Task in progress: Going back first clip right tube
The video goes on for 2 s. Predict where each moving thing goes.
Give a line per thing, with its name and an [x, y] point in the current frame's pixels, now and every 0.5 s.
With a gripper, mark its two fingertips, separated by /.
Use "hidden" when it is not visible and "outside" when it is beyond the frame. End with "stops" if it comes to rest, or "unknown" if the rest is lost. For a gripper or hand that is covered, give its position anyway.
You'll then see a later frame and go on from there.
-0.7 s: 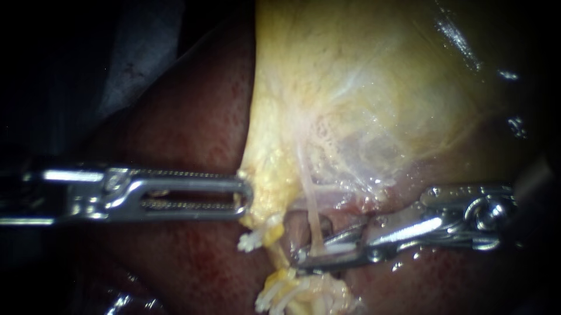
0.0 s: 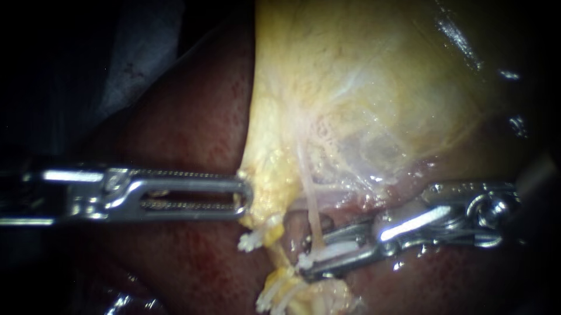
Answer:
yellow gallbladder: [368, 98] [368, 98] [370, 97] [374, 94] [382, 93]
left gripper: [248, 192]/[251, 200] [248, 190]/[251, 199] [249, 186]/[252, 194] [255, 181]/[257, 189] [287, 179]/[290, 188]
right gripper: [307, 245]/[303, 276] [327, 236]/[330, 275] [390, 194]/[397, 234] [418, 168]/[429, 208] [422, 164]/[434, 204]

